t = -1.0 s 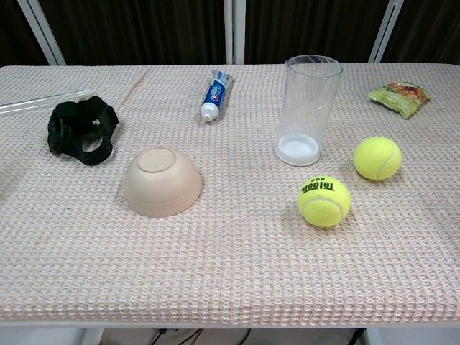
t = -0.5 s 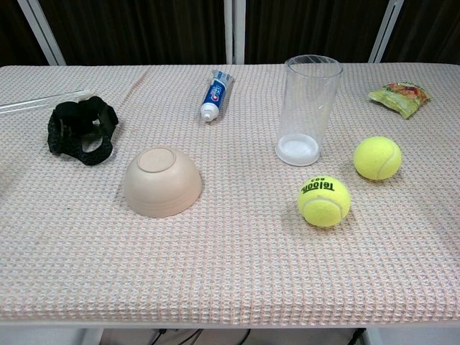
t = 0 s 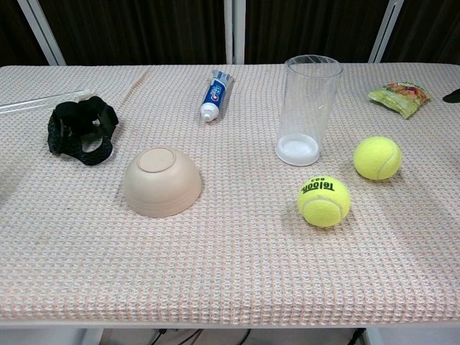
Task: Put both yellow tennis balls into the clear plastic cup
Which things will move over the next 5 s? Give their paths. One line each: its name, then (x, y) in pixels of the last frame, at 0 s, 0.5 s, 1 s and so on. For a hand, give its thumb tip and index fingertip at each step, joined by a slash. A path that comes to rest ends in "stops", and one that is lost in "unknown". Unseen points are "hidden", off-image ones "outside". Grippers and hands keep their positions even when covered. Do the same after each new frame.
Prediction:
plain yellow tennis ball: (377, 158) (377, 158) (380, 153) (382, 119) (360, 33) (324, 62) (302, 139) stops
yellow tennis ball with black Teloon logo: (324, 201) (324, 201) (324, 201) (324, 201) (324, 201) (324, 201) (324, 201) (324, 201) (324, 201) (326, 205) (334, 147)
right five-fingered robot hand: (459, 172)/(443, 99) (408, 187)/(369, 119) (387, 184)/(354, 129) (381, 145)/(359, 106) (356, 65)/(336, 18) (329, 70)/(303, 21) (329, 78)/(290, 13) (327, 161)/(266, 81) (343, 217)/(274, 142) (344, 233)/(293, 186) (338, 178)/(302, 135)

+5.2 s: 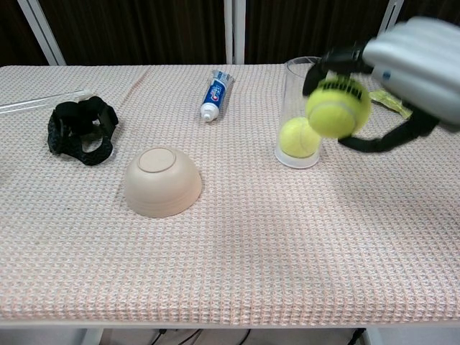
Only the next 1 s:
yellow tennis ball with black Teloon logo: (338, 107) (338, 27) (314, 72)
right five-fingered robot hand: (339, 141)/(305, 93) (333, 60)/(310, 6) (334, 64)/(301, 2)

